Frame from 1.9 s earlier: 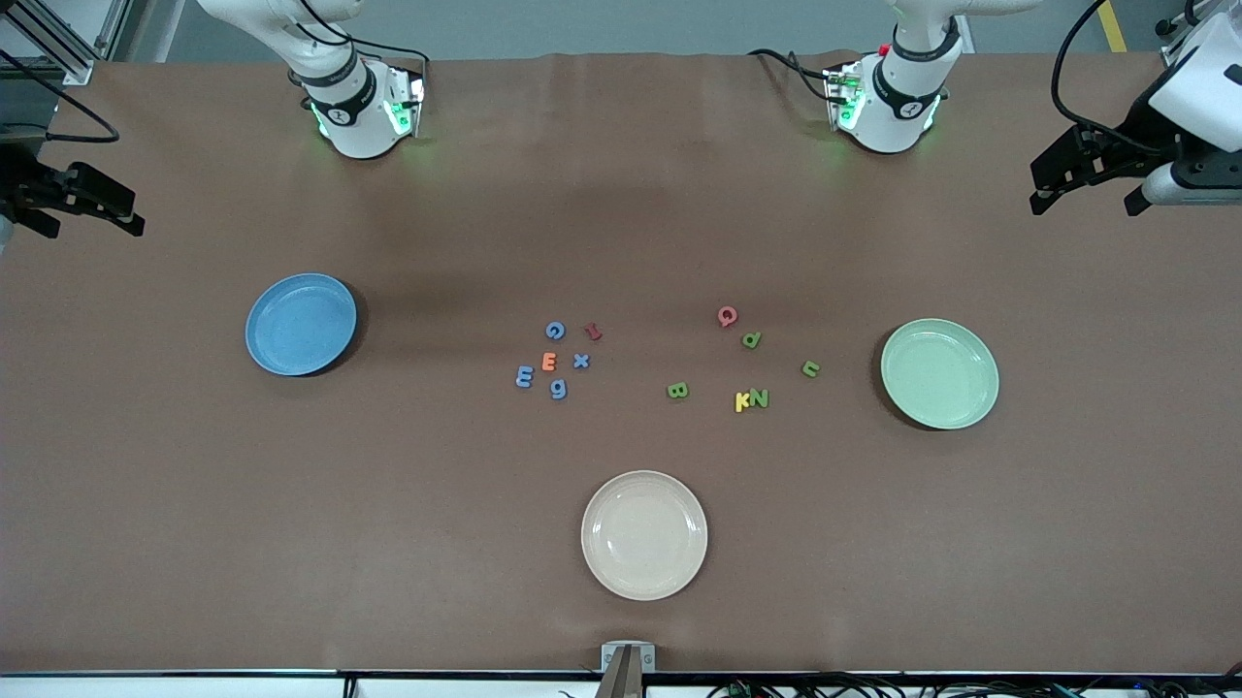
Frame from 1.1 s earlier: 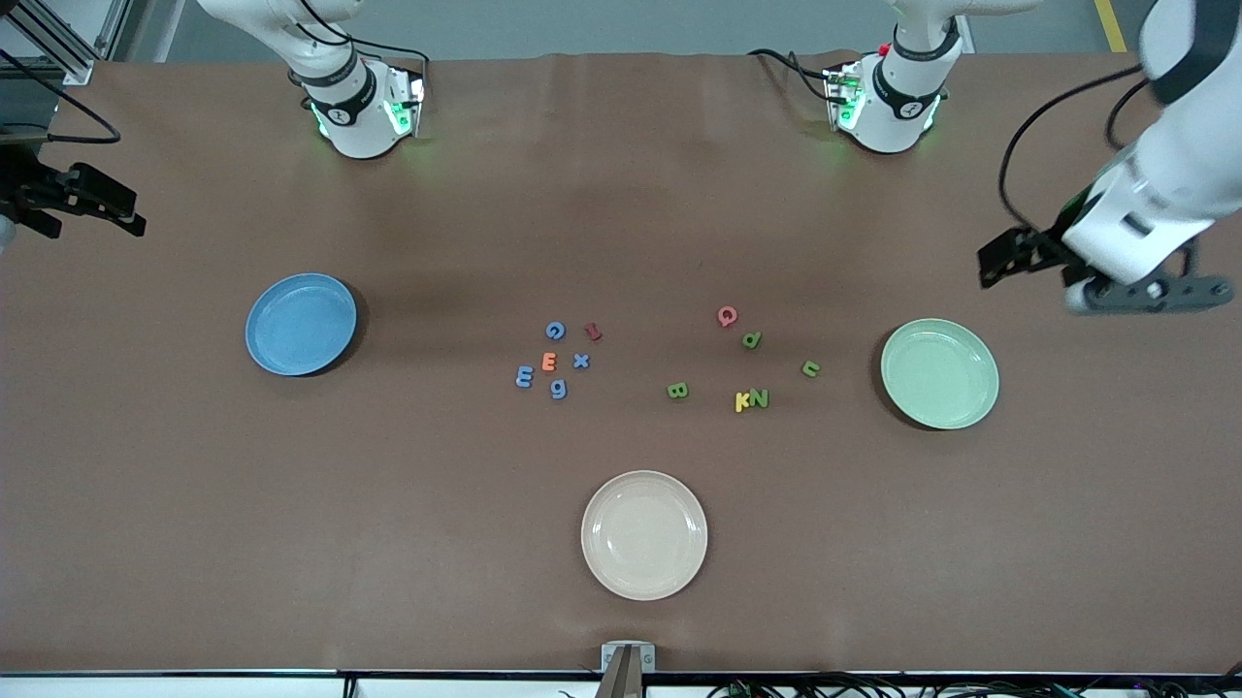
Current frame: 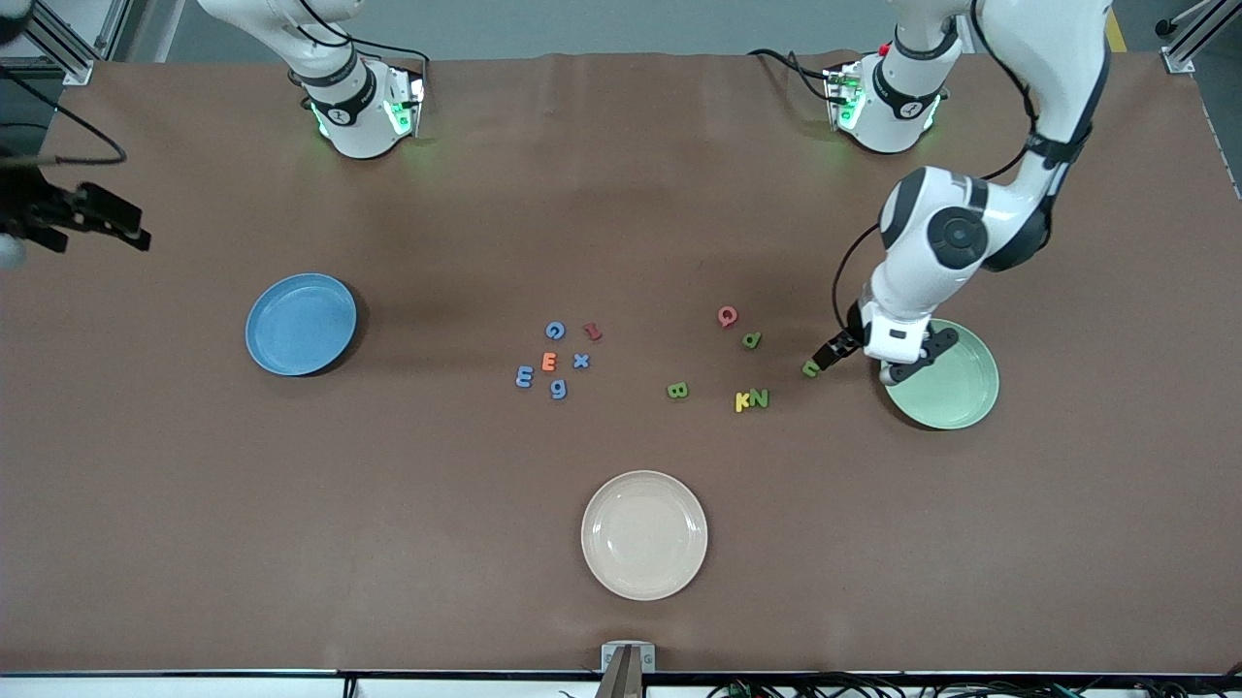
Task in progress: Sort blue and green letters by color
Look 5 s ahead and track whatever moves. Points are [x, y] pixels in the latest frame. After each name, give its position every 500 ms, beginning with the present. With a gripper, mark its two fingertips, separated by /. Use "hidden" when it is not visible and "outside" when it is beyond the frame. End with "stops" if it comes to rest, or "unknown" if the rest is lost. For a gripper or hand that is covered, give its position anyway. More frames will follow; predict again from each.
green letter u: [811, 368] [811, 368] hidden hidden hidden hidden [906, 394] stops
robot's left gripper: [822, 366]/[860, 340] [803, 370]/[830, 344] [800, 378]/[822, 355] [802, 381]/[816, 366] [850, 387]/[859, 378] [933, 389]/[944, 381] [892, 399]/[924, 376] [798, 407]/[825, 367] [775, 419]/[783, 373] [754, 417]/[757, 373] [757, 411]/[759, 393]
robot's right gripper: [69, 247]/[146, 245] [121, 319]/[190, 317] [280, 341]/[343, 348] [368, 356]/[427, 367] [390, 369]/[446, 381] [452, 371]/[499, 380] [490, 383]/[520, 389] [507, 380]/[536, 385] stops

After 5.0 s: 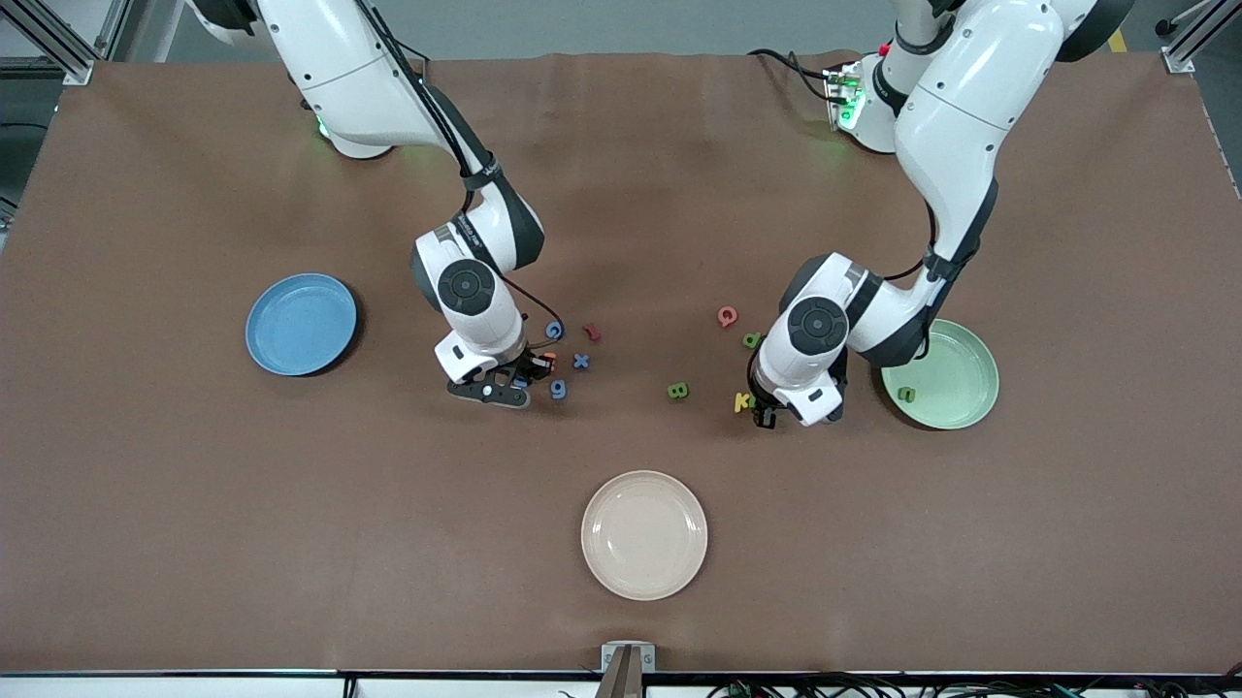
green letter N: [759, 397] hidden hidden hidden hidden hidden hidden [926, 384] stops
blue letter m: [520, 380] [498, 383] [406, 359] hidden hidden [287, 330] [287, 330] hidden [287, 330] stops
robot's left gripper: [757, 412]/[759, 391] [820, 408]/[827, 390] [868, 404]/[878, 387] [899, 400]/[912, 385] [903, 404]/[925, 380] [885, 413]/[923, 376] [827, 400]/[869, 367] [749, 386]/[788, 357] [741, 361]/[777, 336] [734, 339]/[765, 317] [736, 338]/[764, 319]
robot's right gripper: [515, 377]/[530, 379] [498, 381]/[512, 383] [407, 359]/[423, 360] [301, 341]/[316, 340] [269, 332]/[284, 330] [252, 330]/[286, 327] [259, 332]/[311, 328] [373, 318]/[425, 317] [469, 312]/[520, 315] [519, 331]/[564, 337] [534, 335]/[573, 341]

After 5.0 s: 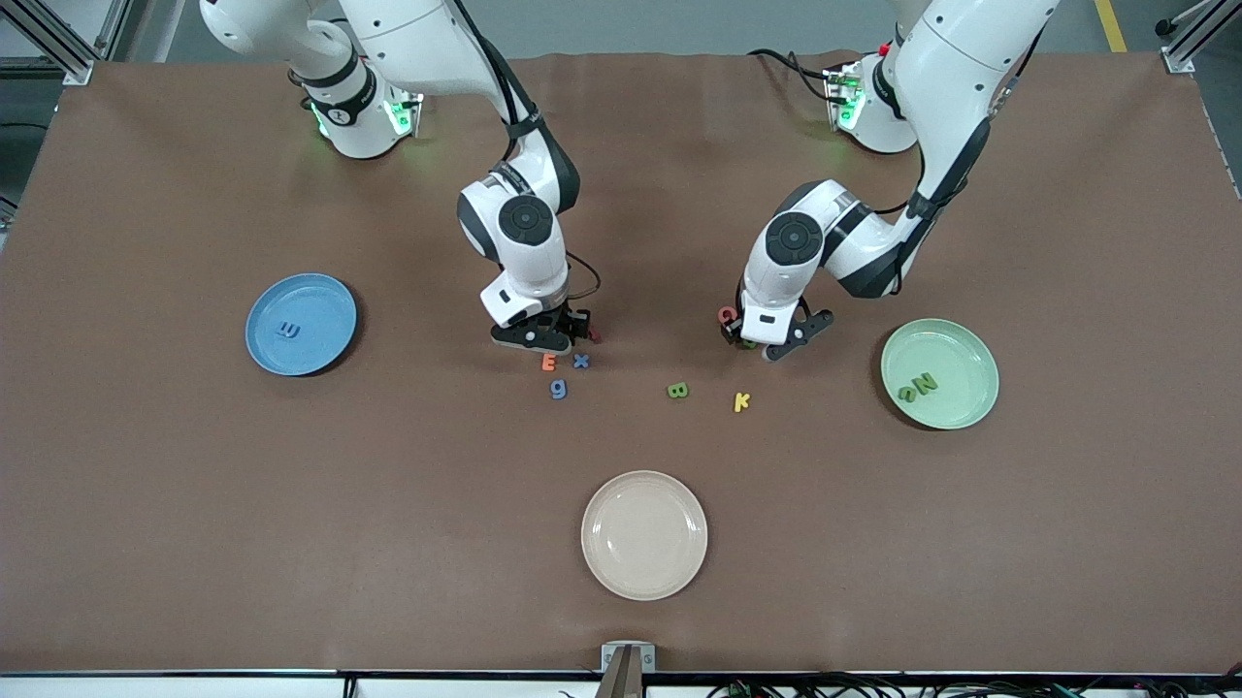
robot's left gripper: [736, 338]/[764, 319] [735, 342]/[763, 324] [727, 336]/[754, 318] [741, 354]/[767, 336] [743, 355]/[768, 337] [740, 351]/[762, 336] [743, 345]/[759, 334] [775, 356]/[791, 344] [875, 378]/[893, 368] [918, 381]/[946, 370] [870, 396]/[920, 378]
robot's right gripper: [533, 335]/[572, 341] [535, 334]/[573, 340] [535, 329]/[573, 335] [539, 325]/[568, 330] [541, 327]/[568, 331] [540, 331]/[567, 336] [547, 333]/[564, 336] [494, 337]/[512, 340] [384, 326]/[403, 326] [340, 321]/[358, 319] [302, 321]/[326, 318]

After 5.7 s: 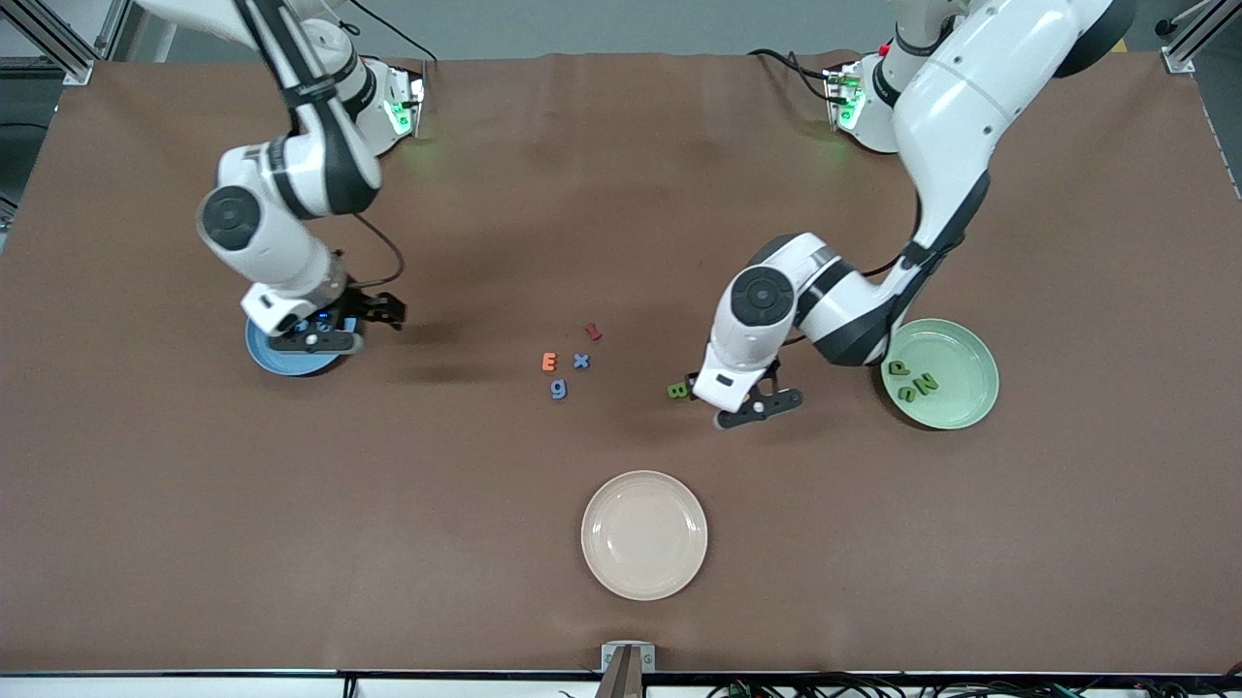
robot's left gripper: [704, 397]/[745, 384] [671, 392]/[706, 382] [663, 388]/[694, 379] [667, 388]/[685, 383] [701, 404]/[719, 397] [786, 418]/[806, 410] [883, 416]/[904, 410] [916, 400]/[936, 396] stops
robot's right gripper: [346, 326]/[398, 326] [451, 341]/[505, 345] [511, 384]/[556, 388] [530, 392]/[567, 394] [536, 393]/[571, 394] [542, 391]/[570, 392] [546, 390]/[569, 392] [550, 391]/[565, 392] [475, 401]/[490, 400] [346, 369]/[360, 365] [295, 321]/[308, 316]

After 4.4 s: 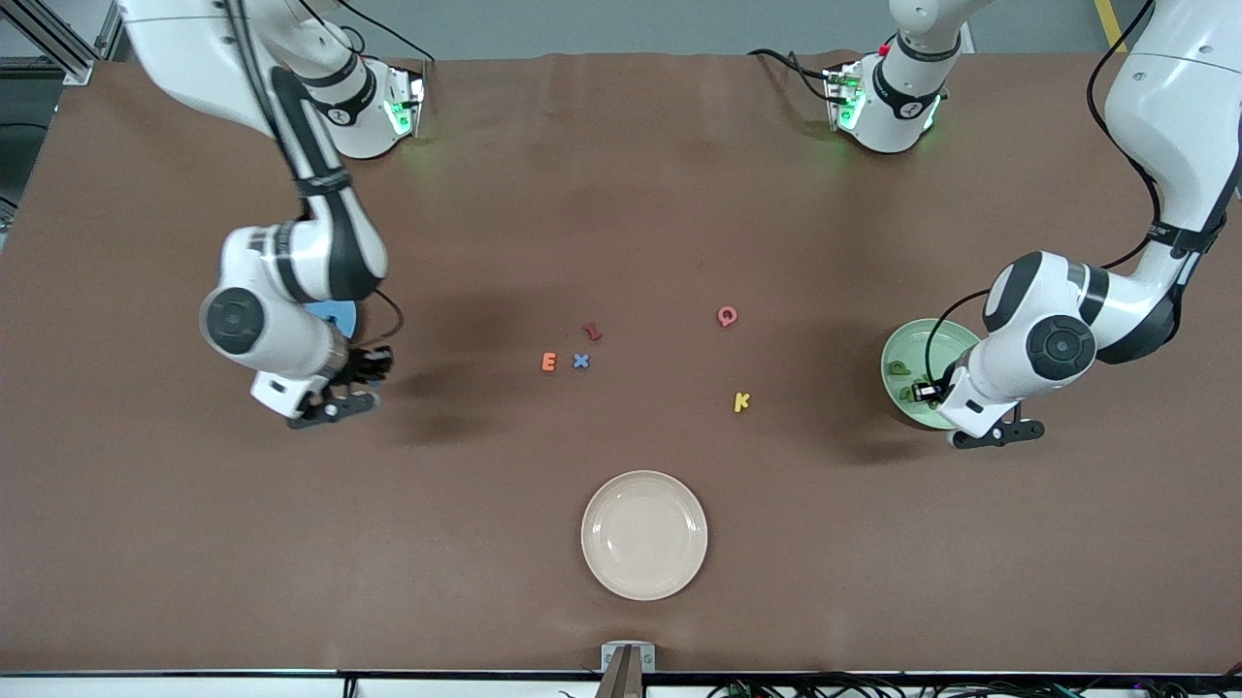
robot's left gripper: [926, 398]/[946, 395] [924, 396]/[943, 393] [922, 394]/[941, 392] [916, 398]/[953, 393] [915, 400]/[962, 392] [934, 408]/[992, 399] [998, 378]/[1075, 366] [1037, 320]/[1124, 311] [1059, 268]/[1149, 265] [1080, 239]/[1167, 234] [1077, 224]/[1163, 221]
robot's right gripper: [369, 380]/[384, 376] [303, 328]/[316, 324] [280, 308]/[310, 297] [306, 318]/[354, 307] [418, 321]/[471, 317] [527, 348]/[560, 349] [564, 358]/[595, 361] [569, 364]/[597, 367] [567, 365]/[594, 368] [574, 366]/[587, 368] [550, 371]/[564, 372]

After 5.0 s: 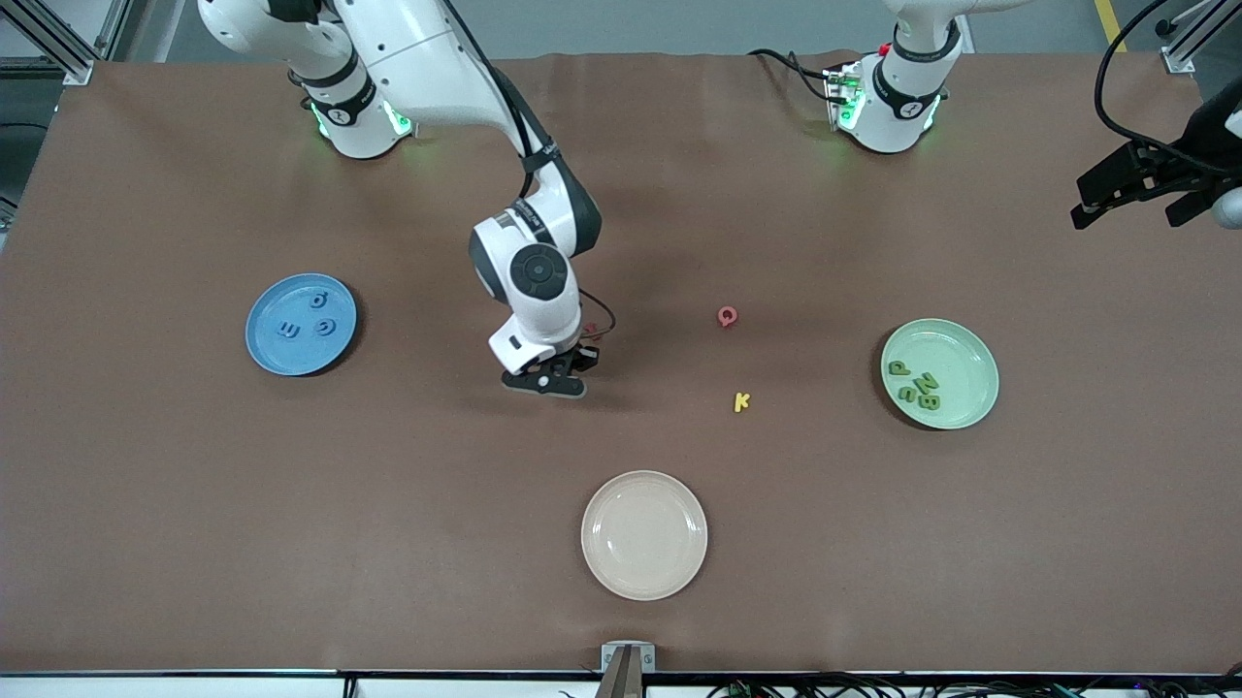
robot's right gripper: [553, 370]/[567, 372] [415, 378]/[430, 376] [298, 326]/[313, 323] [290, 295]/[305, 291] [259, 297]/[306, 285] [202, 315]/[260, 302] [167, 334]/[236, 329] [150, 340]/[219, 338] [137, 325]/[207, 324] [129, 320]/[201, 316] [92, 291]/[167, 284]

